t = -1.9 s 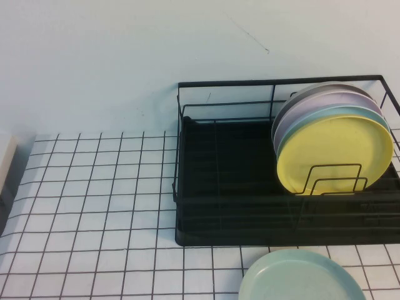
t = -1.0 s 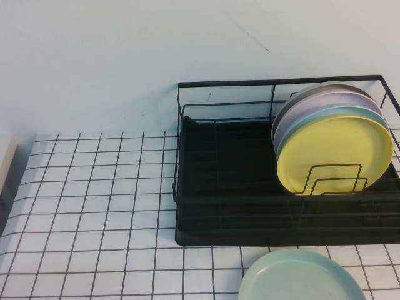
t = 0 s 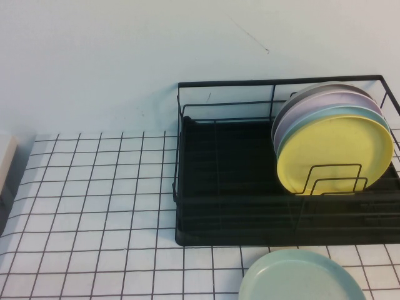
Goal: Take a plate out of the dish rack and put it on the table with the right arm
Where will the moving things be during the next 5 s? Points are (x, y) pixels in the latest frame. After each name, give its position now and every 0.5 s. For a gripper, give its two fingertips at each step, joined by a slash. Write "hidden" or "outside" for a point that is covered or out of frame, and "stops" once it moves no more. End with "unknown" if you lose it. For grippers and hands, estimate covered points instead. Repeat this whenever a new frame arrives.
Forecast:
yellow plate: (335, 156) (335, 156) (335, 156) (335, 156) (335, 156) (335, 156) (334, 156) (334, 156) (335, 148) (340, 132) (322, 198)
black robot gripper: outside outside outside outside (381, 146)/(395, 115) (367, 150)/(374, 119) (364, 143)/(370, 118) (361, 137)/(366, 118) (362, 123)/(367, 111) (380, 105)/(382, 99) (384, 186)/(387, 188)

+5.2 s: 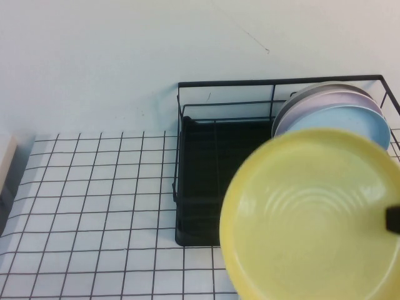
yellow plate: (314, 224) (317, 296) (299, 299) (298, 299) (298, 299) (298, 299) (298, 299) (300, 298) (304, 297) stops
black robot gripper: (386, 218)/(389, 224) (369, 288)/(374, 291) (351, 279)/(369, 266) (361, 250)/(378, 234) (351, 260)/(364, 247) (316, 278)/(328, 271) (282, 296)/(292, 295) (284, 289)/(291, 286) (295, 276)/(299, 269) (316, 262)/(319, 252) (365, 248)/(370, 239)

